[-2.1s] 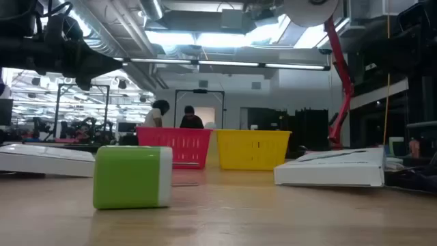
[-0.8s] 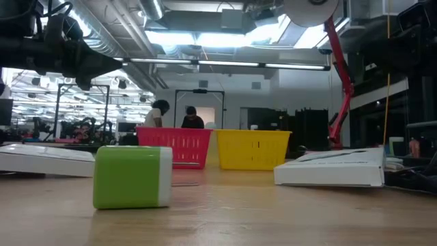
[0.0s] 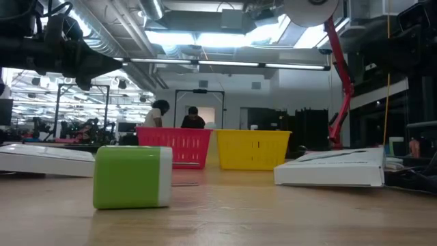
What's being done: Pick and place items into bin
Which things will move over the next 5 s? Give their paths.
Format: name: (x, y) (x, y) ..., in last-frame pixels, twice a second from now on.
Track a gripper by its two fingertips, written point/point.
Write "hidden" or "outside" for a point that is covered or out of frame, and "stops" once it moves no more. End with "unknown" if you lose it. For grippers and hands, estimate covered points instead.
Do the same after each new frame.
robot's right gripper: (358, 51)/(358, 51) (358, 51)/(358, 51) (358, 51)/(358, 51) (358, 51)/(358, 51) (358, 51)/(358, 51) (358, 51)/(358, 51) (358, 50)/(358, 50) (358, 49)/(358, 49) (358, 49)/(358, 49) (358, 54)/(358, 54) (350, 57)/(350, 57)

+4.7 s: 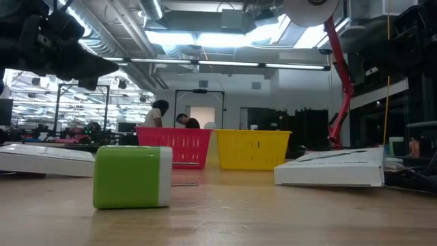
robot's left gripper: (117, 67)/(116, 67) (117, 55)/(117, 55) (124, 49)/(124, 48) (135, 67)/(135, 67) (135, 68)/(135, 68) (137, 70)/(136, 70) stops
robot's right gripper: (355, 54)/(355, 54) (348, 44)/(348, 44) (333, 60)/(333, 60) (326, 76)/(326, 76) (353, 108)/(353, 108) (365, 122)/(365, 122) (369, 136)/(369, 136) (367, 134)/(367, 134) (367, 135)/(370, 133) (362, 141)/(371, 136) (364, 159)/(372, 152)

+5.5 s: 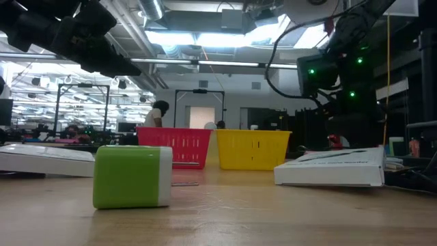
coiled white cable: (380, 164) (378, 163) (377, 163) (372, 157) (345, 127) (319, 97) (300, 71) (291, 52) (283, 33) (257, 40) (251, 52)
robot's left gripper: (139, 72)/(139, 72) (139, 72)/(139, 72) (139, 72)/(139, 72) (140, 71)/(140, 71) (142, 65)/(142, 65) (141, 55)/(141, 55) (140, 49)/(140, 49) (131, 27)/(130, 27) (127, 26)/(127, 26) stops
robot's right gripper: (360, 166)/(369, 159) (362, 173)/(372, 168) (366, 172)/(368, 171) (357, 165)/(357, 165) (351, 162)/(351, 161) (309, 127)/(309, 127) (284, 63)/(284, 64) (268, 46)/(268, 47) (273, 35)/(273, 35) (247, 43)/(247, 44) (241, 60)/(242, 60)

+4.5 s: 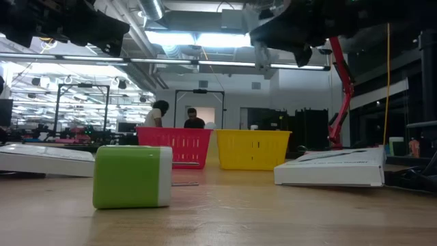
coiled white cable: (257, 40) (251, 52) (261, 79) (255, 94) (249, 109) (247, 125) (247, 141) (247, 157) stops
robot's right gripper: (247, 43)/(247, 44) (241, 60)/(242, 60) (247, 87)/(248, 88) (246, 102)/(247, 102) (239, 119)/(239, 119) (237, 128)/(238, 128) (238, 129)/(239, 129) (234, 129)/(243, 129) (243, 105)/(248, 105) (237, 80)/(237, 80) (232, 88)/(232, 88)

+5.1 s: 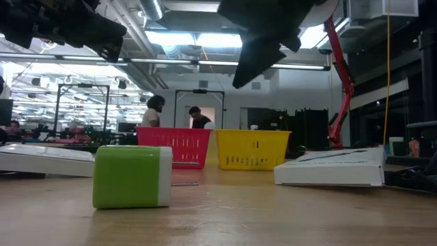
robot's left gripper: (124, 30)/(123, 30) (124, 30)/(124, 30) (127, 34)/(126, 32) (135, 56)/(126, 45) (132, 53)/(121, 39) (98, 63)/(86, 45) (52, 92)/(49, 73) (27, 120)/(27, 101) (23, 135)/(25, 115) (29, 137)/(32, 118) (28, 134)/(27, 113)
robot's right gripper: (234, 90)/(234, 90) (232, 69)/(232, 69) (248, 67)/(248, 67) (247, 66)/(247, 66) (247, 66)/(247, 66) (247, 66)/(247, 66) (246, 63)/(246, 63) (245, 58)/(245, 58) (245, 55)/(245, 55) stops

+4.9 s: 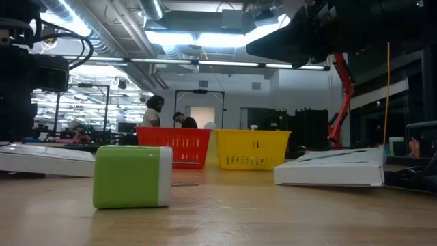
flat white box: (42, 161) (42, 161) (42, 161) (42, 161) (42, 161) (46, 161) (51, 155) (59, 145) (71, 145) stops
bundled red cable: (11, 173) (11, 173) (11, 173) (11, 173) (11, 173) (11, 172) (14, 170) (19, 168) (24, 167) stops
robot's left gripper: (28, 134)/(27, 113) (26, 145)/(25, 124) (28, 149)/(29, 129) (12, 162)/(20, 143) (21, 157)/(30, 136) (15, 165)/(26, 146) (17, 167)/(28, 148) (13, 163)/(18, 155) (15, 161)/(17, 157) stops
robot's right gripper: (244, 54)/(244, 54) (244, 54)/(244, 54) (244, 54)/(244, 54) (244, 54)/(244, 54) (244, 54)/(244, 54) (245, 56)/(245, 56) (245, 57)/(245, 57) (245, 57)/(245, 57) (245, 57)/(245, 57) (230, 58)/(230, 58) (160, 84)/(162, 80)

